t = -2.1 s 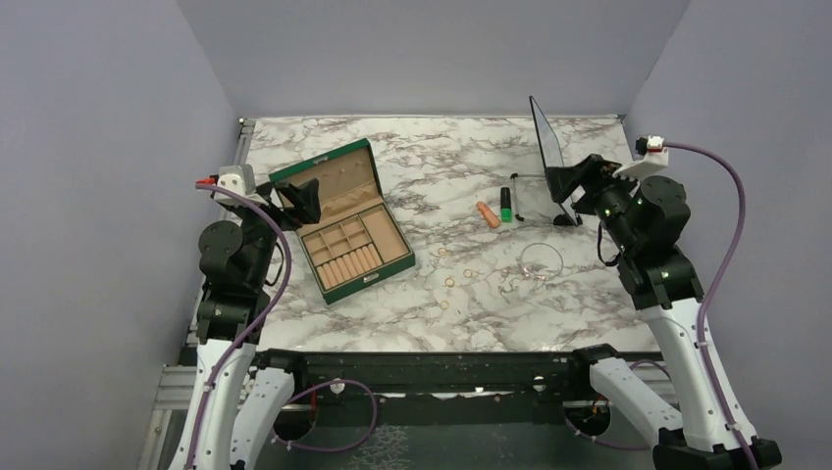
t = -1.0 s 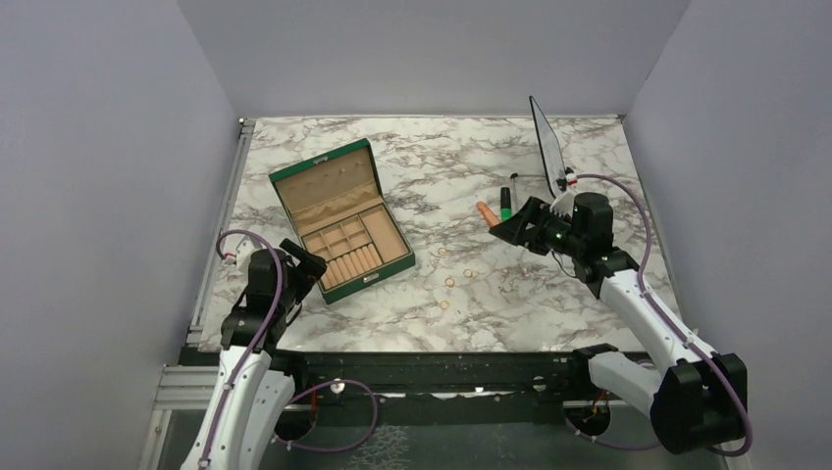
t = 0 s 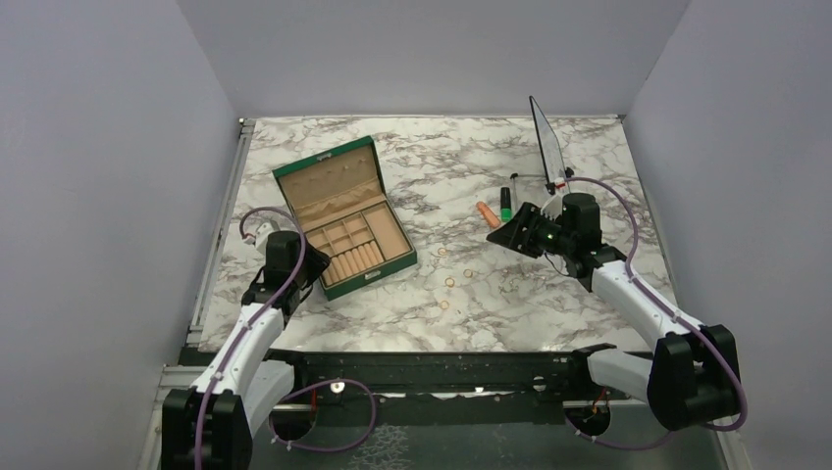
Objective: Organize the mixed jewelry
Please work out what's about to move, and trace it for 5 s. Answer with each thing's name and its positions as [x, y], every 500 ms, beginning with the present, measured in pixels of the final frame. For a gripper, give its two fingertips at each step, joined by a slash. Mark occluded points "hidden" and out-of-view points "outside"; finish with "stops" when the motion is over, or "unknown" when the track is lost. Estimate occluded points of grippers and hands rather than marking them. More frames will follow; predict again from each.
small gold ring: [450, 282] [450, 282] [450, 282] [450, 282] hidden [449, 280] [439, 277] [425, 277] [419, 279] stops
robot's left gripper: [315, 265]/[326, 254] [306, 247]/[327, 228] [322, 236]/[348, 225] [331, 235]/[355, 226] [331, 234]/[355, 225] [336, 237]/[360, 228] [383, 254]/[401, 252] [408, 271]/[414, 271] [412, 271]/[417, 271] [411, 271]/[418, 271] [416, 276]/[420, 276]
robot's right gripper: [490, 236]/[501, 242] [493, 240]/[506, 245] [478, 256]/[496, 257] [452, 269]/[467, 267] [450, 281]/[460, 280] [452, 281]/[454, 281] [443, 274]/[445, 274] [422, 276]/[423, 276] stops

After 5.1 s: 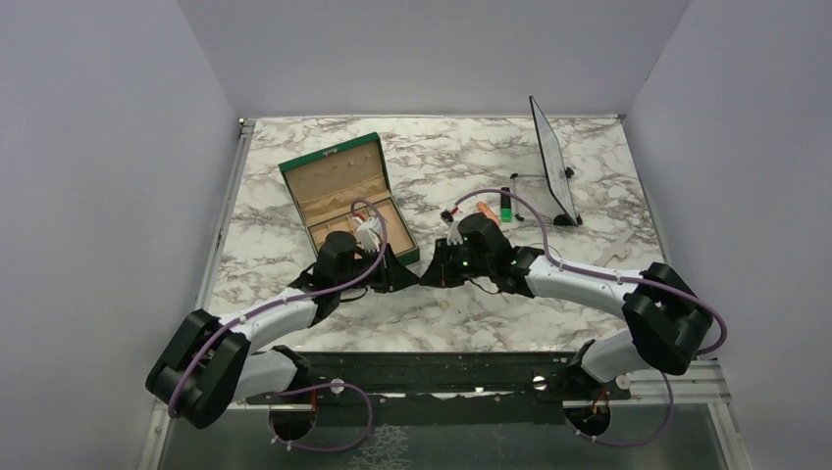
small gold ring: [419, 282] [420, 276] [425, 255] [432, 234] [433, 230] [433, 232] [434, 234] [429, 234] [410, 237] [384, 245] [377, 247]
robot's left gripper: [418, 278]/[420, 278] [419, 274]/[419, 274] [430, 239]/[430, 239] [433, 229]/[433, 229] [432, 227]/[432, 227] [432, 229]/[432, 229] [432, 231]/[432, 231] [426, 241]/[431, 233] [367, 218]/[392, 211] [320, 207]/[353, 203] [311, 212]/[346, 209]
robot's right gripper: [421, 282]/[422, 281] [421, 277]/[430, 276] [429, 256]/[440, 256] [433, 229]/[434, 231] [434, 227]/[434, 228] [435, 229]/[435, 230] [437, 230]/[437, 231] [434, 230]/[434, 230] [421, 235]/[421, 235] [386, 242]/[386, 242] [377, 246]/[377, 246]

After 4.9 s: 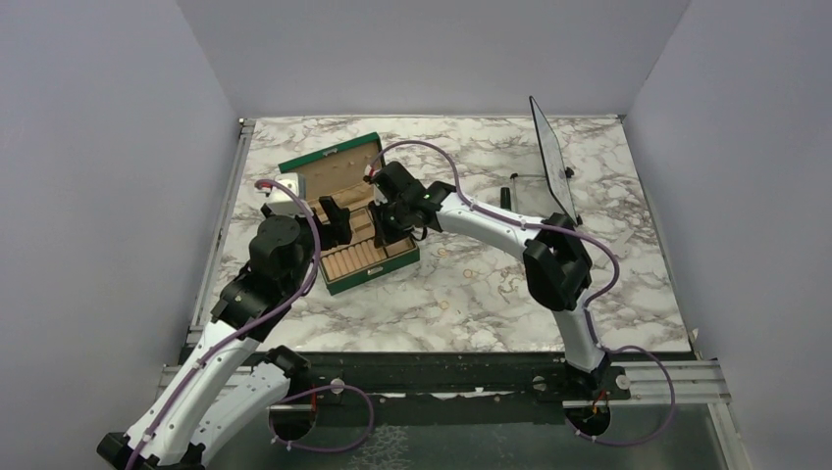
robot's right gripper: [377, 246]/[377, 246] [377, 247]/[377, 247] [376, 248]/[376, 247] [376, 249]/[377, 249] [372, 249]/[379, 246] [371, 247]/[378, 245] [396, 245]/[404, 243] [437, 283]/[447, 280] [437, 296]/[443, 294] [436, 304]/[441, 303] [440, 303]/[441, 302]

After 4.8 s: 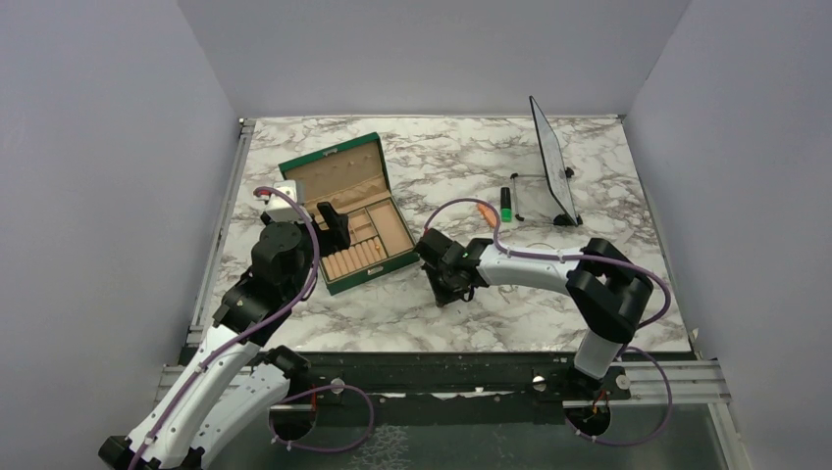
small gold ring: hidden hidden [417, 279] [422, 252] [425, 235] [428, 226] stops
robot's left gripper: [310, 218]/[344, 214] [310, 218]/[344, 214] [322, 222]/[359, 217] [367, 239]/[394, 230] [404, 226]/[415, 214] [425, 221]/[421, 213] [432, 226]/[426, 220] [435, 225]/[432, 223] [431, 225]/[431, 225] stops
robot's right gripper: [439, 303]/[441, 302] [440, 301]/[440, 301] [419, 273]/[419, 273] [427, 247]/[427, 247] [429, 234]/[429, 234] [430, 223]/[430, 223] [432, 223]/[432, 223] [433, 224]/[433, 224] [435, 224]/[435, 224] [442, 221]/[438, 220] [434, 224]/[433, 223]

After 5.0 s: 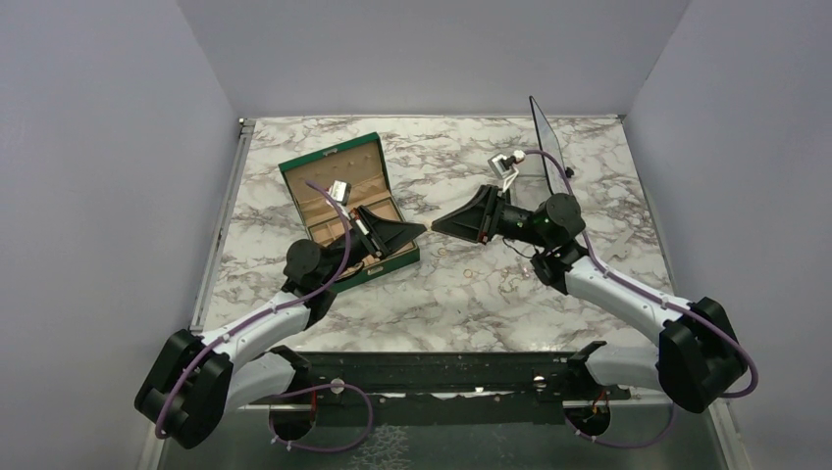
small gold ring: [428, 227] [428, 226] [426, 227] [400, 234] [368, 245] hidden hidden hidden hidden [372, 252] [372, 252]
robot's left gripper: [425, 224]/[425, 224] [425, 224]/[425, 224] [423, 226]/[425, 225] [365, 220]/[390, 212] [294, 215]/[330, 206] [285, 222]/[322, 214] [284, 223]/[321, 215] [284, 223]/[321, 215] [285, 224]/[321, 215] [291, 224]/[328, 217] [315, 229]/[349, 222]
robot's right gripper: [433, 224]/[432, 223] [430, 223]/[430, 222] [429, 222]/[429, 222] [406, 231]/[406, 231] [371, 245]/[371, 245] [370, 247]/[370, 247] [372, 250]/[372, 250] [370, 251]/[370, 251] [367, 249]/[373, 247] [379, 244]/[387, 242] [425, 248]/[444, 245]

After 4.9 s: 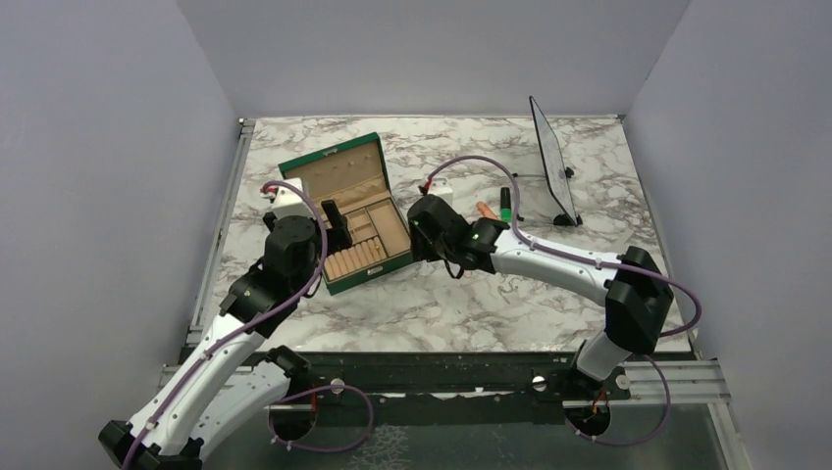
small gold ring: hidden [442, 252] [442, 252] [442, 252] hidden [432, 235] [425, 212] [419, 208] stops
robot's left gripper: [309, 224]/[344, 217] [329, 245]/[360, 239] [332, 235]/[364, 233] [333, 234]/[365, 232] [335, 232]/[367, 230] [350, 240]/[380, 235] [393, 232]/[412, 219] [409, 217]/[412, 206] [419, 217]/[413, 207] stops
robot's right gripper: [414, 247]/[432, 244] [437, 244]/[456, 242] [426, 236]/[434, 236] [435, 250]/[441, 250] [437, 250]/[437, 250] [438, 238]/[438, 238] [429, 210]/[429, 210] [423, 202]/[423, 202] [418, 212]/[418, 212] stops

